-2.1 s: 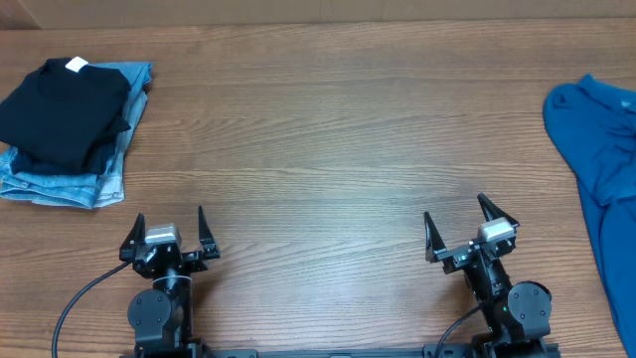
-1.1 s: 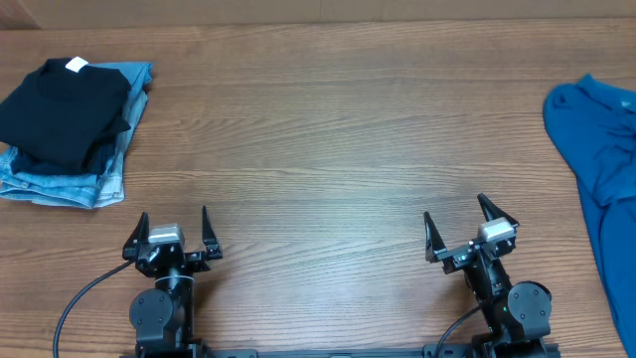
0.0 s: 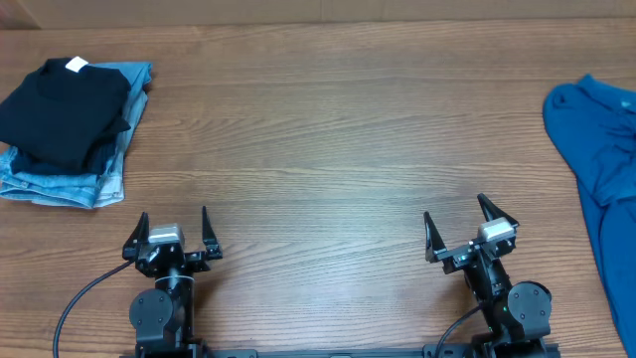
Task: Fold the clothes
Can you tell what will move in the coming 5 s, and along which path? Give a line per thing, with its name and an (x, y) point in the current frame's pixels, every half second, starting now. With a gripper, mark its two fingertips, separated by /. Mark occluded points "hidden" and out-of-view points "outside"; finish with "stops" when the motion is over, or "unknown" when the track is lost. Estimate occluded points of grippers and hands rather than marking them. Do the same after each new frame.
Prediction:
robot's right gripper: (423, 213)/(475, 196) (423, 213)/(475, 196) (423, 213)/(475, 196) (422, 213)/(474, 196) (496, 191)/(567, 187) outside outside outside outside outside (613, 90)/outside

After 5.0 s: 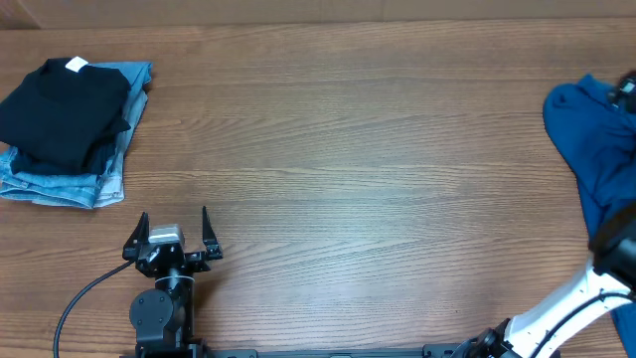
blue polo shirt: (613, 177) (613, 177) (613, 177) (598, 178) (578, 178) (558, 179) (461, 161) (378, 159) (370, 163) (369, 165) (368, 168)
robot's right gripper: (613, 90)/outside (602, 120)/outside (629, 152)/outside (622, 177)/(623, 177) (586, 117)/(586, 117) (446, 86)/(446, 86) (287, 101)/(288, 101) (204, 178)/(230, 152) (284, 91)/(329, 71) (371, 77)/(405, 73) (336, 114)/(361, 106)

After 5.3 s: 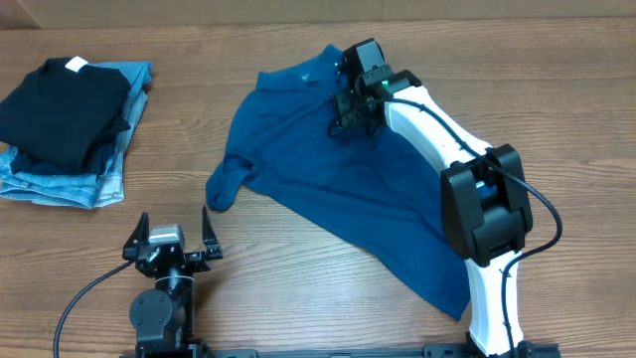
robot's right gripper: (338, 114)/(361, 108) (338, 117)/(347, 115) (350, 78)/(350, 78) (380, 28)/(380, 28) (389, 5)/(389, 5) (418, 7)/outside (461, 69)/(502, 76) (494, 125)/(509, 135) (532, 183)/(554, 202) (513, 213)/(532, 233) (504, 212)/(520, 229)

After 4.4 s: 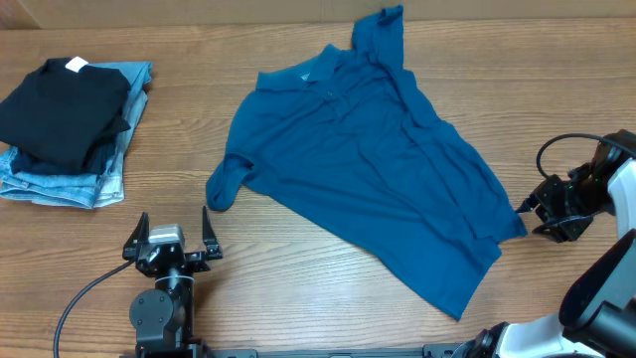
blue polo shirt: (372, 165) (372, 165) (372, 165) (372, 165) (372, 165) (372, 165) (375, 165) (379, 165) (391, 163) (413, 152) (426, 144)
robot's right gripper: (516, 212)/(534, 231) (503, 212)/(520, 230) (502, 216)/(515, 230) (506, 222)/(511, 227) (507, 217)/(518, 229) (502, 216)/(515, 230) (525, 204)/(526, 204) (544, 181)/(544, 181) (576, 142)/(577, 142) (592, 121)/(592, 121) (626, 78)/(626, 78)

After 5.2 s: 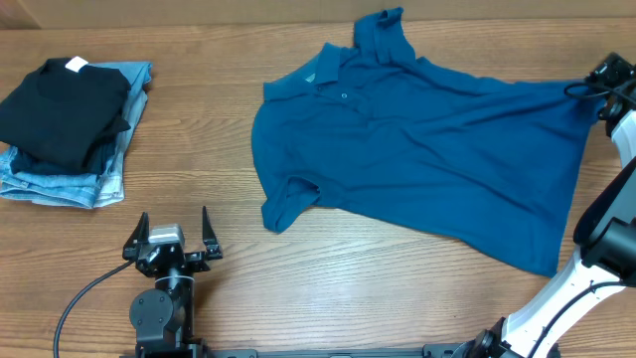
blue polo shirt: (428, 141) (430, 141) (430, 141) (430, 141) (430, 141) (430, 141) (430, 141) (430, 141) (415, 142) (367, 142) (346, 142)
robot's left gripper: (146, 216)/(202, 207) (146, 215)/(202, 207) (136, 216)/(194, 205) (157, 200)/(216, 202) (207, 33)/(262, 48) (290, 57)/(328, 78) (295, 60)/(311, 70) (285, 78)/(307, 90) (275, 86)/(284, 91) (204, 117)/(211, 117) (208, 91)/(222, 89)
robot's right gripper: (613, 61)/outside (594, 32)/(604, 36) (529, 103)/(529, 103) (531, 125)/(531, 125) (528, 137)/(528, 137) (512, 206)/(512, 206) (501, 218)/(501, 218) (501, 220)/(501, 220) (500, 222)/(500, 222) (501, 221)/(501, 221) (497, 218)/(497, 218)

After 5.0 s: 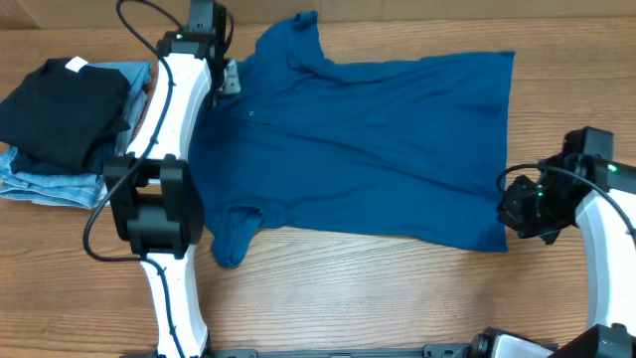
blue polo shirt: (346, 142) (346, 142) (360, 152) (360, 152) (358, 151) (358, 151) (356, 153) stops
robot's left gripper: (208, 91)/(222, 89) (238, 119)/(251, 116) (245, 138)/(256, 136) (280, 173)/(281, 173) (252, 254)/(265, 253) (233, 267)/(271, 263) (231, 274)/(231, 274) (212, 294)/(229, 289) (221, 282)/(245, 274) (283, 247)/(283, 247) (277, 258)/(277, 258)
robot's right gripper: (497, 218)/(497, 218) (470, 230)/(470, 230) (503, 239)/(503, 239) (505, 236)/(505, 237) (501, 224)/(503, 225) stops

